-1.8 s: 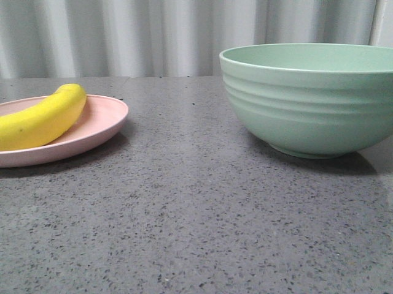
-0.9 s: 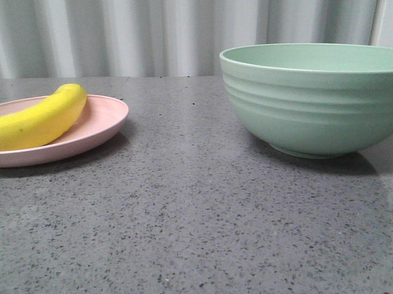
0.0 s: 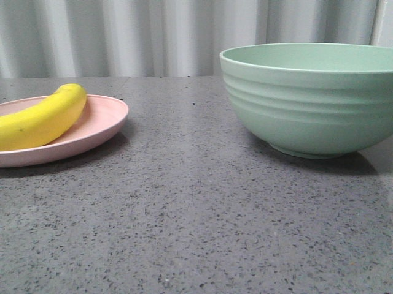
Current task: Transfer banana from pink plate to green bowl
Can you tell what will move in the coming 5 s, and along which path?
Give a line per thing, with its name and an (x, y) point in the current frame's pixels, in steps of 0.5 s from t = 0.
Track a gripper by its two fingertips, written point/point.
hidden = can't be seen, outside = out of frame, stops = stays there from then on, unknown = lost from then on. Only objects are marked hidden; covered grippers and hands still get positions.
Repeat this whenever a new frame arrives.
yellow banana: (32, 121) (32, 121) (32, 121) (32, 121) (32, 121) (32, 121) (32, 121) (32, 121) (28, 117) (44, 90) (79, 54)
left black gripper: outside outside outside outside outside outside (33, 122)/(9, 110) (34, 137)/(13, 121) (33, 144)/(14, 125) (58, 118)/(41, 99) (106, 82)/(89, 62)

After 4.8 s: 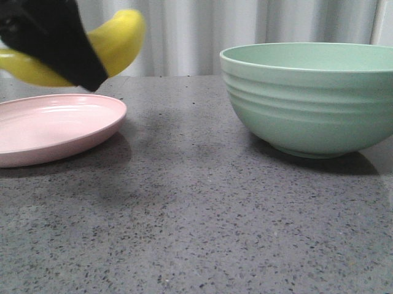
yellow banana: (75, 55) (85, 53) (96, 52) (128, 44) (241, 23) (308, 47) (300, 76) (297, 82) stops
left black gripper: (100, 85)/(83, 65) (115, 77)/(97, 58) (129, 70)/(111, 51) (141, 64)/(123, 46) outside outside outside outside outside outside outside

